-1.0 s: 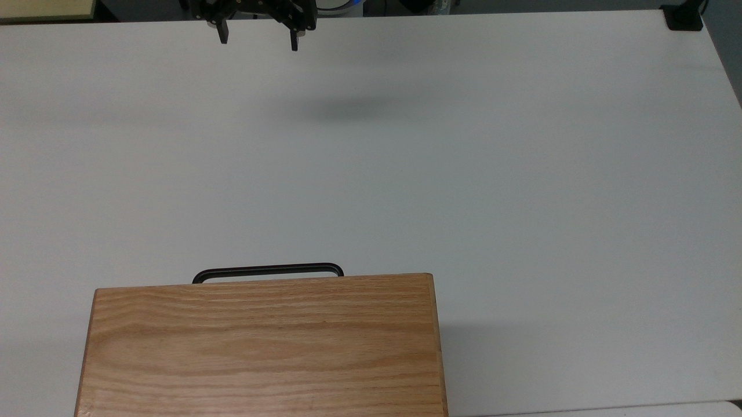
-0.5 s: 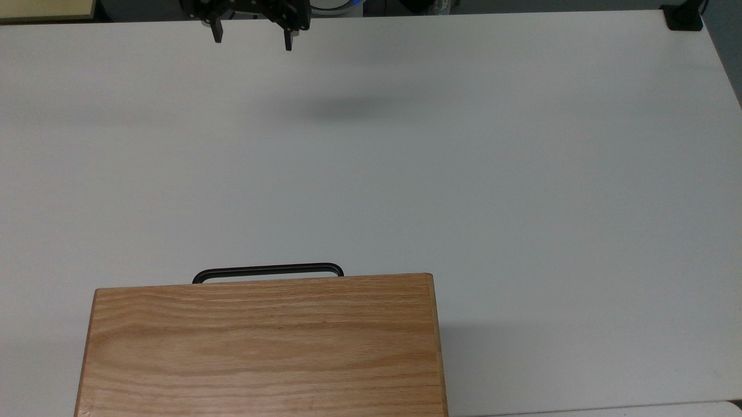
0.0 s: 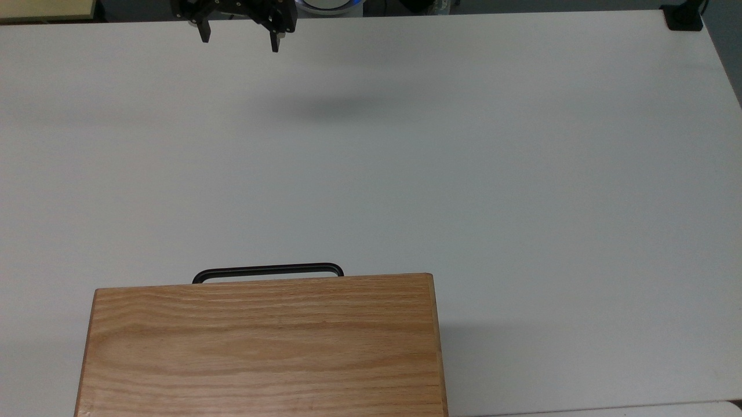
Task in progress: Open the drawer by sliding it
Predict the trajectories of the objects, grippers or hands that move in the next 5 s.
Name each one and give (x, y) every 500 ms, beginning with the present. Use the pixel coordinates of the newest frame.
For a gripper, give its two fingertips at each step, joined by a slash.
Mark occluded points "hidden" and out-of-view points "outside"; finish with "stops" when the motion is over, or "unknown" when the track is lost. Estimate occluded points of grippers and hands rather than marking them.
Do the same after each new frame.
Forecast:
wooden drawer with black handle: (263, 390) (263, 390) (263, 390) (263, 390) (263, 390) (263, 390) (263, 389) (263, 374) (267, 285) (269, 199) (272, 180)
gripper: (211, 38)/(273, 47) (213, 49)/(274, 59) (221, 79)/(275, 102) (240, 143)/(271, 175) (242, 204)/(241, 231) (249, 262)/(246, 285) (241, 274)/(240, 279) (241, 261)/(240, 266) (244, 185)/(244, 189) (244, 100)/(245, 104) (253, 82)/(259, 90)

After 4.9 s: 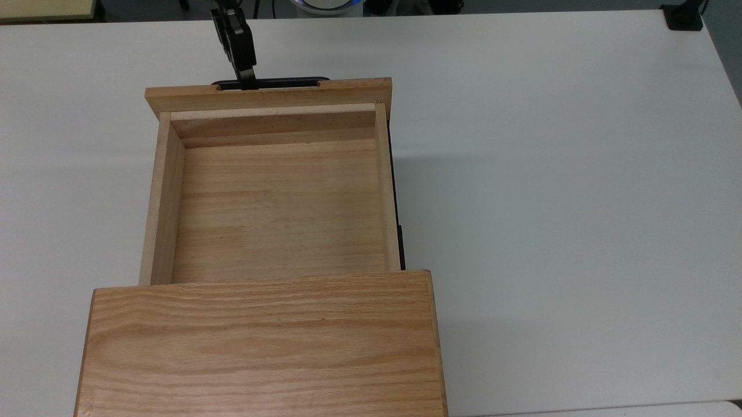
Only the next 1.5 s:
gripper: (250, 87)/(253, 92) (255, 37)/(293, 48) outside (227, 0)/(289, 11)

